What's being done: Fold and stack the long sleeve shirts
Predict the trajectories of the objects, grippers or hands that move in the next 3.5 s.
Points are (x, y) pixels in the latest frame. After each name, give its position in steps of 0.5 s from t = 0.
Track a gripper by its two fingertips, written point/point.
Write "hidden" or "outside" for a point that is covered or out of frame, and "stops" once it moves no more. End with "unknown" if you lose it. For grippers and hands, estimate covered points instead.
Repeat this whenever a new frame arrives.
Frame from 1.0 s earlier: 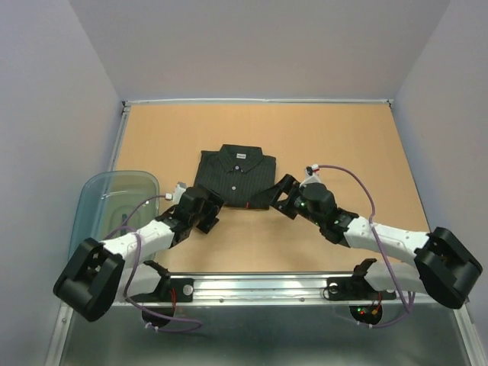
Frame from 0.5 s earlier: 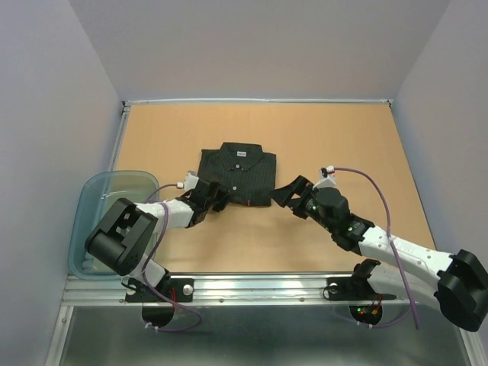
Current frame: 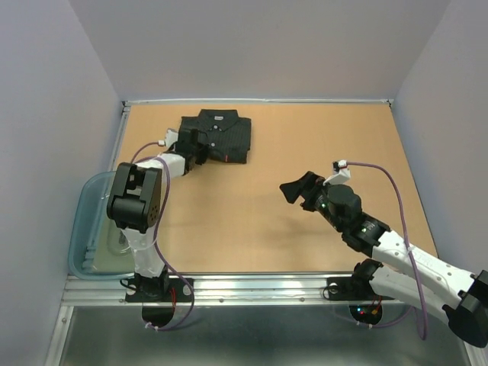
dark striped folded shirt: (215, 137) (189, 134) (163, 132) (158, 131) stops
robot's left gripper: (209, 151)/(210, 150) (166, 143)/(166, 141) (150, 149)/(151, 147) (141, 156)/(150, 135) (93, 117)/(118, 99) (63, 187)/(95, 170) (66, 219)/(93, 200) (68, 217)/(92, 197)
robot's right gripper: (282, 184)/(300, 189) (282, 177)/(302, 181) (284, 178)/(305, 181) (292, 172)/(314, 175) (334, 149)/(363, 152) (403, 162)/(433, 173) (395, 173)/(426, 182) (390, 172)/(422, 180)

